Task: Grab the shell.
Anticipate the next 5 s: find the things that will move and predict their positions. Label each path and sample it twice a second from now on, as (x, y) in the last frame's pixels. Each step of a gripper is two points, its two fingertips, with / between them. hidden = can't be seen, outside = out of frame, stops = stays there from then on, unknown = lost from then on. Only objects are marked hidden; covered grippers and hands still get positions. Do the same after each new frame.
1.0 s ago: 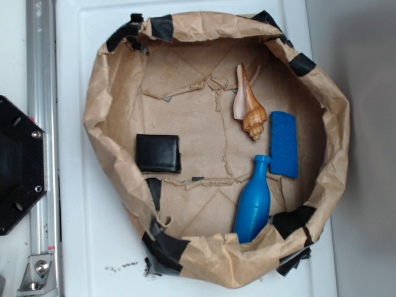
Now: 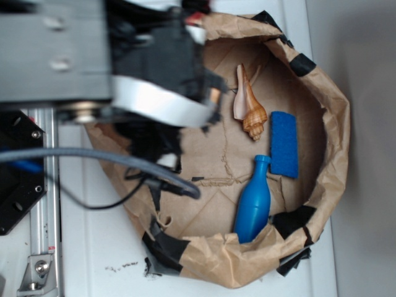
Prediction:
orange spiral seashell: (249, 106) hidden hidden (270, 110) hidden (270, 110) (270, 110) (269, 109) (267, 118) (265, 140) (264, 163)
blue sponge: (284, 144) (292, 147) (295, 142) (284, 143) (282, 144) (282, 144) (282, 144) (281, 142) (282, 146) (286, 157) (290, 168)
black robot gripper: (133, 136)/(179, 133) (200, 118)/(252, 120) (230, 105)/(282, 105) (235, 87)/(287, 95) (213, 139)/(282, 145) (185, 111)/(245, 122) (184, 98)/(238, 111) (221, 100)/(263, 108) (240, 113)/(276, 113) (235, 142)/(269, 132) (229, 170)/(263, 152)

